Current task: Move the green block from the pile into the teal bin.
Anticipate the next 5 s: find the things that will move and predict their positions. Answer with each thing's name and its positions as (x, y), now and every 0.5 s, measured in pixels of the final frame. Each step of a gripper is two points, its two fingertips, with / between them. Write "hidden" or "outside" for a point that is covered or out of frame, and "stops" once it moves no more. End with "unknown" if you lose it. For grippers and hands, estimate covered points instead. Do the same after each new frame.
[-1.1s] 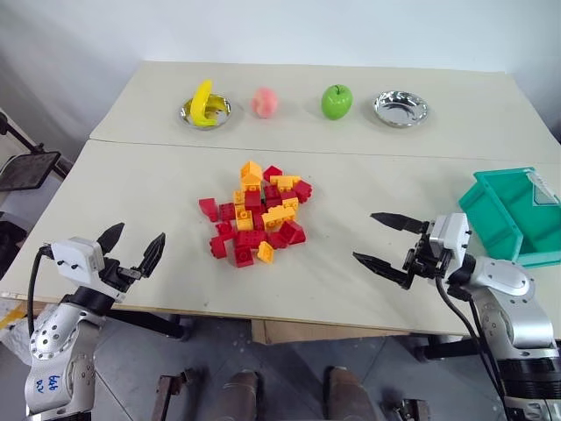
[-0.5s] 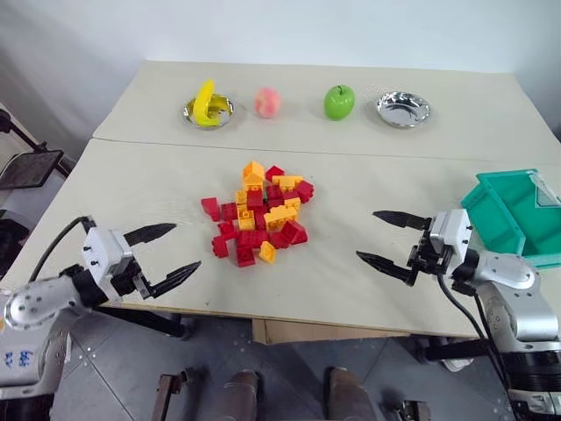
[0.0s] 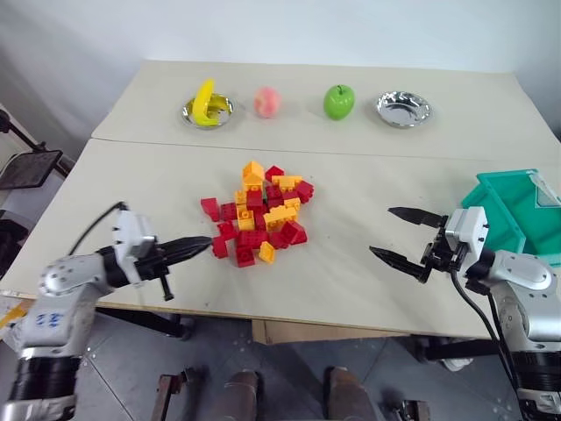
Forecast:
green block: (259, 191) (255, 189) (250, 176) (249, 177) (245, 177) (245, 177) (246, 177) (248, 173) (274, 172) (388, 236) (368, 233)
yellow wedge block: (252, 172) (253, 170) (293, 158) (302, 150) (297, 150) (298, 150) (299, 150) (300, 151) (301, 150) (309, 151) (308, 151)
yellow square block: (252, 184) (250, 181) (251, 152) (240, 146) (231, 148) (232, 148) (234, 148) (235, 148) (236, 147) (243, 147) (242, 148)
small yellow block: (248, 188) (244, 186) (237, 172) (235, 170) (231, 171) (232, 171) (233, 170) (234, 170) (235, 169) (243, 169) (242, 170)
red square block: (254, 200) (251, 193) (242, 142) (238, 137) (231, 139) (231, 139) (232, 139) (233, 139) (234, 139) (241, 139) (241, 139)
red sloped block: (210, 209) hidden (209, 209) (205, 212) (193, 219) (194, 219) (195, 219) (196, 219) (197, 218) (202, 216) hidden
left gripper: (210, 239)/(212, 241) (267, 199)/(268, 203) (242, 163)/(244, 166) (238, 180)/(241, 184) (158, 195)/(174, 207) (193, 172)/(215, 189) (225, 156)/(250, 175) (242, 162)/(259, 176) (272, 163)/(283, 177) (396, 222)/(394, 246) (351, 201)/(350, 236)
right gripper: (388, 210)/(369, 246) (387, 205)/(367, 242) (384, 200)/(361, 236) (379, 203)/(356, 239) (373, 204)/(351, 240) (368, 201)/(346, 237) (367, 199)/(344, 235) (379, 200)/(351, 235) (396, 204)/(366, 238) (472, 227)/(434, 258) (467, 236)/(430, 267)

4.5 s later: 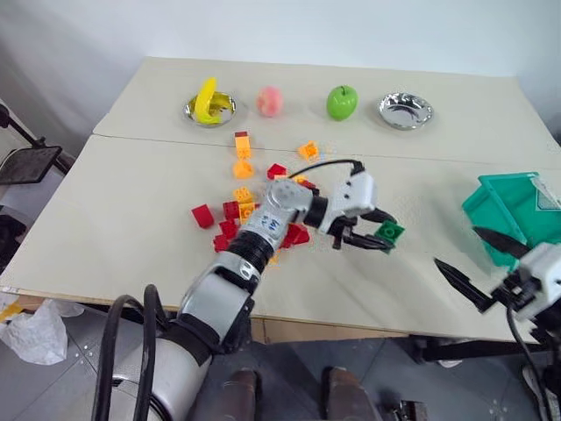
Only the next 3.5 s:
green block: (388, 236) (368, 233) (352, 231) (353, 231) (351, 228) (434, 211) (539, 204) (531, 228)
left gripper: (396, 222)/(394, 246) (351, 201)/(350, 236) (298, 190)/(301, 232) (231, 212)/(246, 251) (243, 216)/(256, 258) (281, 213)/(292, 258) (313, 206)/(323, 251) (308, 206)/(318, 251)
right gripper: (472, 227)/(434, 258) (467, 236)/(430, 267) (443, 237)/(409, 266) (361, 214)/(336, 237) (359, 223)/(339, 235) (440, 209)/(420, 216) (545, 193)/(527, 196) (540, 202)/(529, 202)

